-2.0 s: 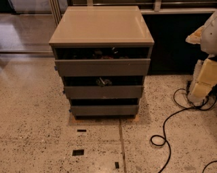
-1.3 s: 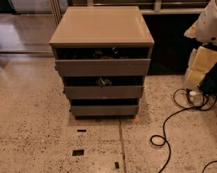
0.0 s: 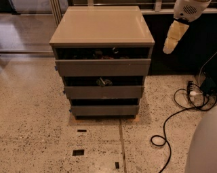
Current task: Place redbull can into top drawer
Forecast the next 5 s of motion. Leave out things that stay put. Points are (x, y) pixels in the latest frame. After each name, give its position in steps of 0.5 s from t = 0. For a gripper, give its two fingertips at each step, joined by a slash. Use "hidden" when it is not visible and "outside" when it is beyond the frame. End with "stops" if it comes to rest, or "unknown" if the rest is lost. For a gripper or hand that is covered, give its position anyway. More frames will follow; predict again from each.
robot gripper: (166, 52)/(176, 27) (172, 51)/(186, 28) (182, 46)/(203, 26) (194, 41)/(214, 23) (202, 40)/(216, 23) (186, 38)/(207, 24) (170, 36)/(198, 25) (164, 36)/(195, 27) (179, 37)/(204, 31) (194, 39)/(214, 34) outside

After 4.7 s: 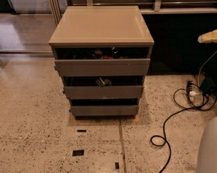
robot gripper: (199, 40)/(216, 35) outside outside outside outside outside outside outside (212, 48)/(216, 59) (212, 47)/(216, 59) outside

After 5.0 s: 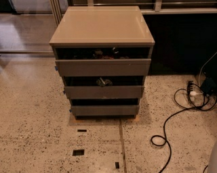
robot gripper: outside outside outside outside outside (211, 45)/(216, 75) (202, 63)/(216, 95) (197, 69)/(214, 101) (194, 66)/(210, 97) (195, 57)/(208, 90) (201, 46)/(211, 82)

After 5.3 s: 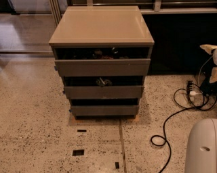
robot gripper: (200, 46)/(210, 82) (193, 46)/(201, 81) (171, 40)/(178, 73) (180, 41)/(185, 75) (191, 43)/(194, 77) (204, 45)/(204, 80) (216, 47)/(214, 82) outside outside outside outside

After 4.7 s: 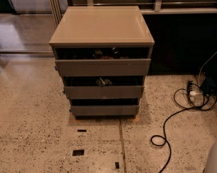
robot gripper: outside outside outside outside outside (210, 59)/(216, 79) (209, 57)/(216, 78) (208, 55)/(216, 76) (207, 53)/(215, 74) (209, 55)/(216, 76) (211, 57)/(216, 78)

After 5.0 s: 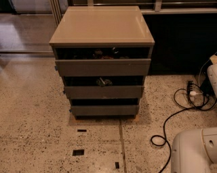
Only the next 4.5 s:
robot gripper: (211, 57)/(216, 78) (215, 59)/(216, 79) (211, 55)/(214, 75) (207, 51)/(213, 72) (209, 52)/(216, 74) outside outside outside outside outside

